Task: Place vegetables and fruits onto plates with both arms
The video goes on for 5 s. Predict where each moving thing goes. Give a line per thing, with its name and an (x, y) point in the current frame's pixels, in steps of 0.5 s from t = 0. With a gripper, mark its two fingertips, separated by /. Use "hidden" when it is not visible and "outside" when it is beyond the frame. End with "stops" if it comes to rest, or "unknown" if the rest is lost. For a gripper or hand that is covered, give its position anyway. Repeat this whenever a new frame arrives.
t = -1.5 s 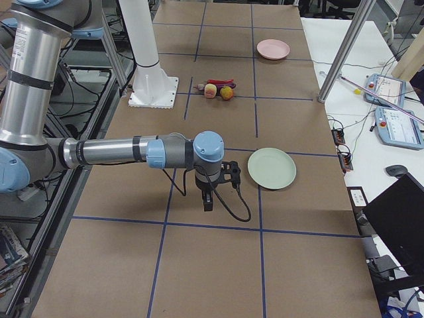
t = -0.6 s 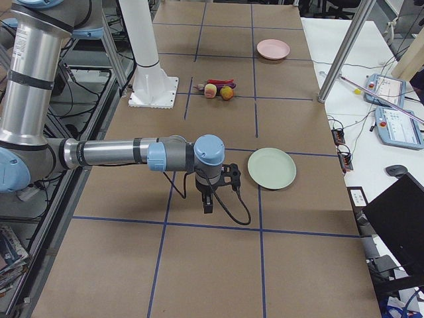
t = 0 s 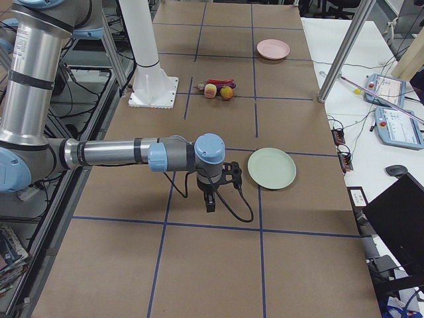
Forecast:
pink-yellow peach: (210, 91) (210, 91) (210, 91) (210, 91) (210, 91) (210, 91) (210, 90) (210, 89) (213, 92) (228, 110) (245, 130)
robot's left gripper: outside/(226, 0) outside/(225, 3) (226, 0)/(225, 5) (227, 2)/(225, 6) (227, 3)/(225, 8) (226, 5)/(224, 9) (226, 5)/(224, 9) (226, 5)/(224, 9) (228, 8)/(225, 11) (231, 22)/(228, 25) (229, 47)/(226, 51)
robot's right gripper: (207, 185)/(210, 207) (207, 178)/(210, 199) (222, 149)/(223, 168) (226, 111)/(224, 126) (216, 88)/(213, 100) (214, 85)/(211, 96) (214, 84)/(211, 94) (215, 84)/(213, 91) (214, 86)/(211, 92) (225, 98)/(224, 105) (252, 126)/(253, 133)

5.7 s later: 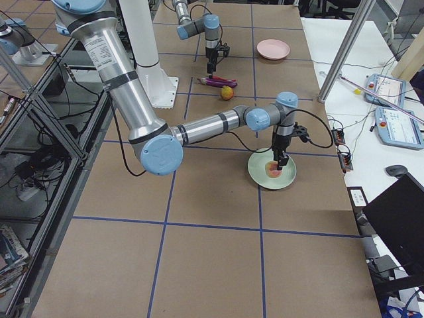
purple eggplant: (219, 83) (219, 83) (219, 83) (219, 83) (219, 83) (222, 80) (233, 72) (256, 54) (269, 43) (277, 36) (278, 37)
robot's left gripper: (214, 72)/(211, 78) (205, 73)/(201, 81) (199, 76)/(194, 84) (202, 76)/(198, 84) (203, 77)/(199, 84) (205, 79)/(202, 84) (218, 73)/(217, 76) (243, 55)/(243, 57) (259, 43)/(260, 46) (262, 39)/(264, 42) (264, 41)/(264, 43)
robot's right gripper: (275, 161)/(279, 169) (276, 157)/(281, 167) (275, 141)/(281, 154) (269, 125)/(274, 139) (266, 121)/(271, 135) (262, 120)/(267, 133) (255, 111)/(258, 125) (234, 96)/(233, 108) (231, 88)/(224, 99) (231, 87)/(222, 96) (227, 89)/(218, 97)

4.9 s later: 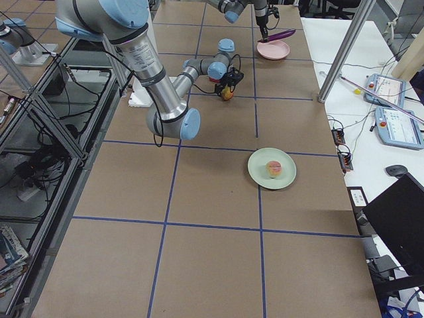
red-yellow pomegranate: (227, 93) (235, 97) (243, 101) (255, 115) (271, 139) (280, 153) (284, 158) stops
purple eggplant: (278, 36) (278, 40) (278, 45) stops
red chili pepper: (222, 79) (222, 79) (222, 79) (222, 79) (222, 79) (222, 79) (225, 77) (242, 63) (259, 49) (266, 47) (272, 45)
robot's left gripper: (263, 40)/(264, 42) (264, 44)/(265, 47) (263, 46)/(266, 51) (243, 63)/(247, 68) (231, 71)/(233, 76) (218, 75)/(220, 81) (213, 79)/(214, 84) (220, 76)/(220, 77) (251, 53)/(251, 55) (263, 40)/(264, 42) (265, 38)/(265, 43)
robot's right gripper: (228, 88)/(219, 96) (226, 90)/(219, 97) (234, 89)/(229, 96) (255, 116)/(252, 124) (268, 143)/(268, 151) (273, 147)/(273, 158) (274, 142)/(274, 154) (266, 136)/(266, 149) (255, 126)/(254, 141) (248, 122)/(246, 137) (244, 120)/(242, 136)

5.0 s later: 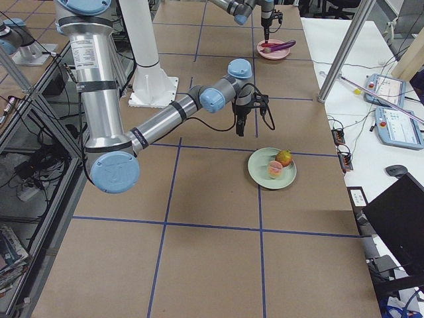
robot's left gripper: (265, 38)/(265, 43) (258, 25)/(257, 29) (248, 14)/(246, 18) outside/(242, 4) outside outside stops
robot's right gripper: (244, 120)/(241, 136) (242, 137)/(240, 155) (240, 157)/(241, 176) (236, 166)/(237, 187) (231, 174)/(232, 195) (225, 181)/(225, 202) (222, 182)/(222, 203) (221, 180)/(222, 202) (225, 177)/(227, 199) stops

